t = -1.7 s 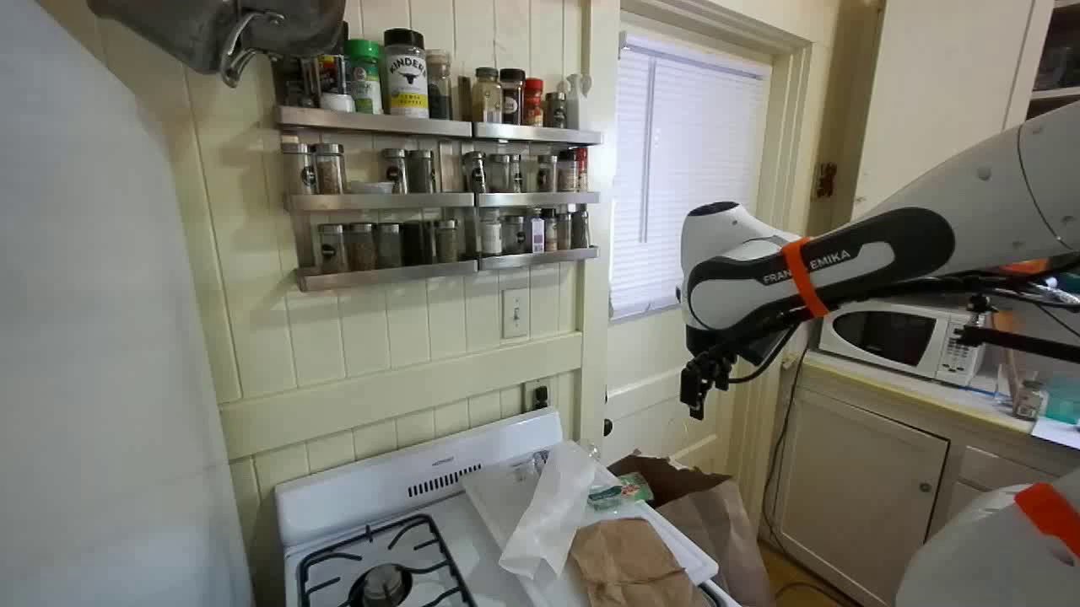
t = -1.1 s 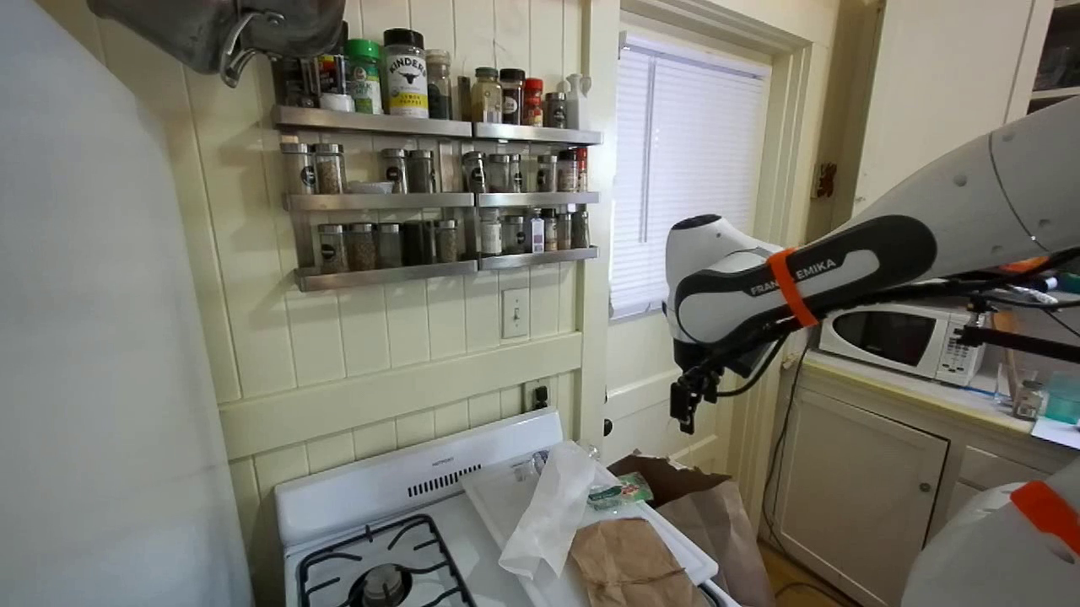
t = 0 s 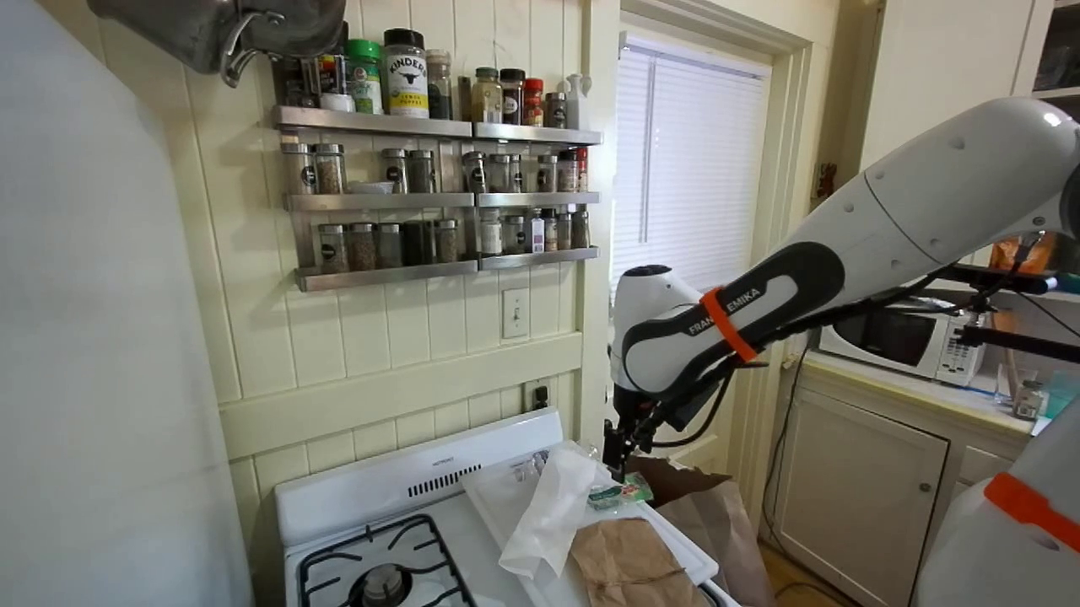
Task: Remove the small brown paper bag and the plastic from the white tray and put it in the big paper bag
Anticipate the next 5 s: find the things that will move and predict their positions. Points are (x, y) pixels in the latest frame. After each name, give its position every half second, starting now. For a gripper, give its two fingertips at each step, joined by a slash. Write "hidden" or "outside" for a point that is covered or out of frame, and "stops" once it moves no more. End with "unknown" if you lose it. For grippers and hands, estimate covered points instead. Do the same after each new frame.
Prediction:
small brown paper bag: (631, 570) (631, 570) (631, 570) (631, 570) (631, 570) (631, 570) (633, 532) (635, 492) (640, 482) (641, 490) (647, 462)
gripper: (644, 452)/(620, 480) (654, 489)/(627, 516) (637, 514)/(607, 536) (637, 553)/(610, 578) (625, 565)/(612, 578) (614, 565)/(614, 566) (621, 536)/(621, 537) (623, 479)/(622, 479) (629, 471)/(628, 471) (631, 479)/(630, 480) (639, 433)/(639, 434)

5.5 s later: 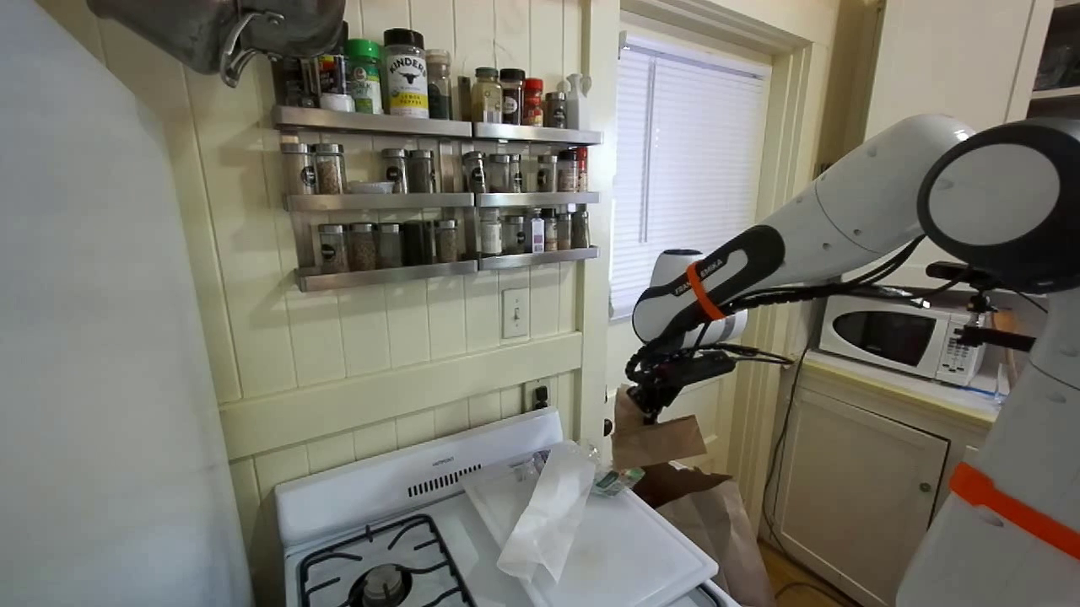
small brown paper bag: (653, 433) (650, 431) (653, 434) (660, 431) (666, 435) (669, 448) (667, 454) (661, 462) (655, 481) hidden hidden
gripper: (650, 426)/(650, 426) (650, 421)/(649, 421) (652, 428)/(652, 428) (655, 416)/(655, 416) (660, 428)/(660, 428) (665, 443)/(665, 443) (662, 441)/(662, 441) (656, 450)/(656, 451) (659, 453)/(649, 461) (661, 435)/(638, 450) (666, 423)/(639, 435)

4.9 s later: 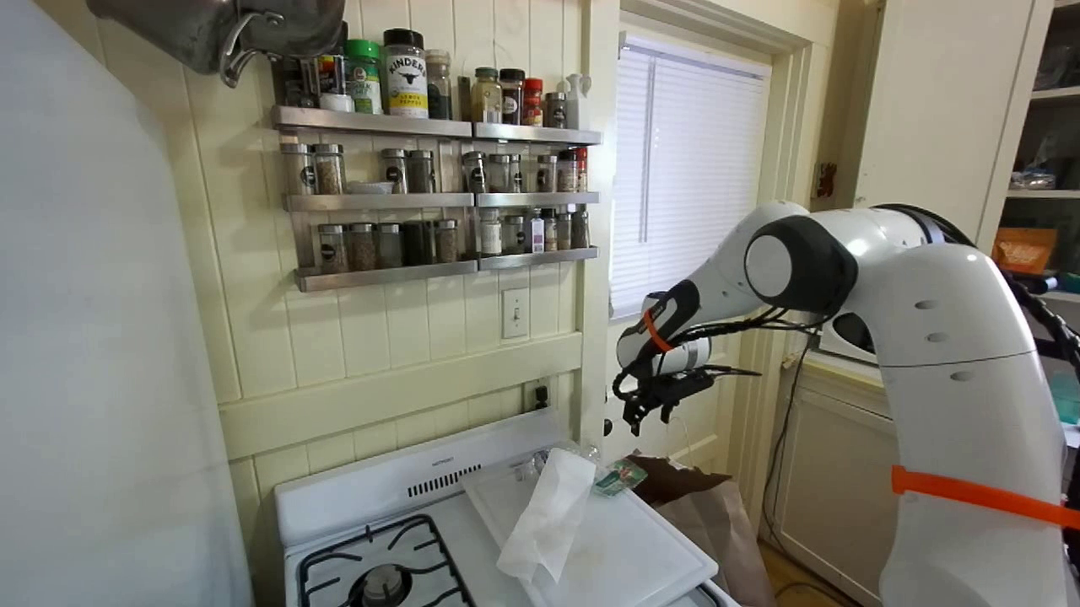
clear plastic wrapper with green label: (616, 481) (616, 481) (616, 481) (616, 481) (616, 481) (615, 481) (615, 481) (614, 480) (612, 474) (622, 453) (633, 463)
gripper: (664, 422)/(637, 435) (668, 423)/(638, 432) (662, 440)/(631, 445) (666, 448)/(637, 448) (665, 453)/(637, 454) (658, 466)/(633, 465) (646, 472)/(624, 470) (634, 480)/(625, 479) (628, 466)/(627, 466) (642, 431)/(641, 431) (656, 420)/(656, 420)

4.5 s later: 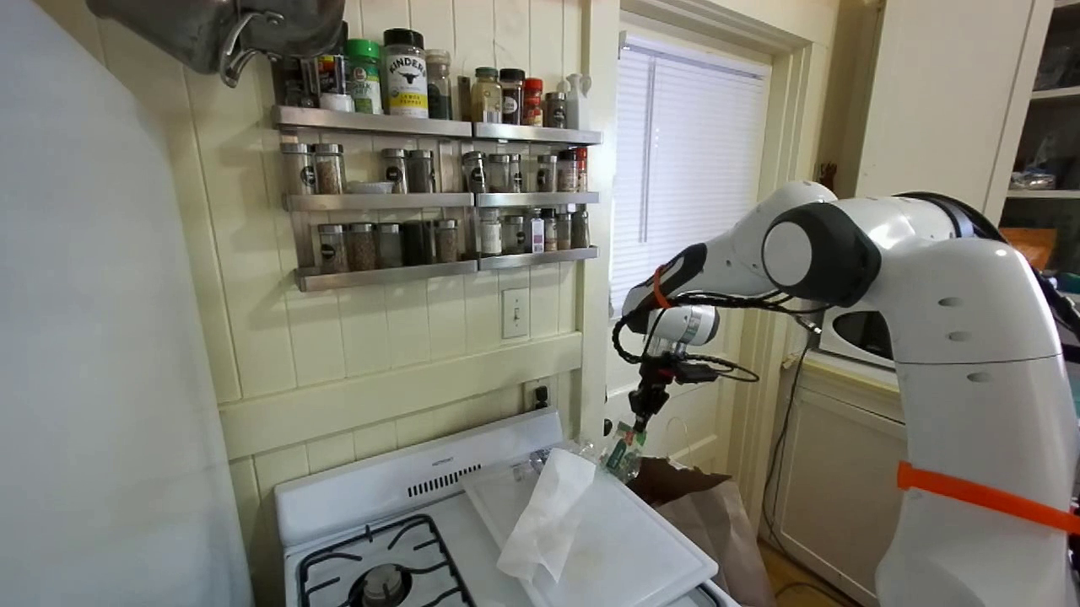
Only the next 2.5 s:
clear plastic wrapper with green label: (621, 452) (632, 463) (644, 474) (655, 484) hidden hidden
gripper: (640, 433)/(640, 433) (655, 420)/(655, 420) (667, 439)/(666, 439) (673, 437)/(661, 448) (671, 431)/(649, 447) (664, 420)/(637, 431)

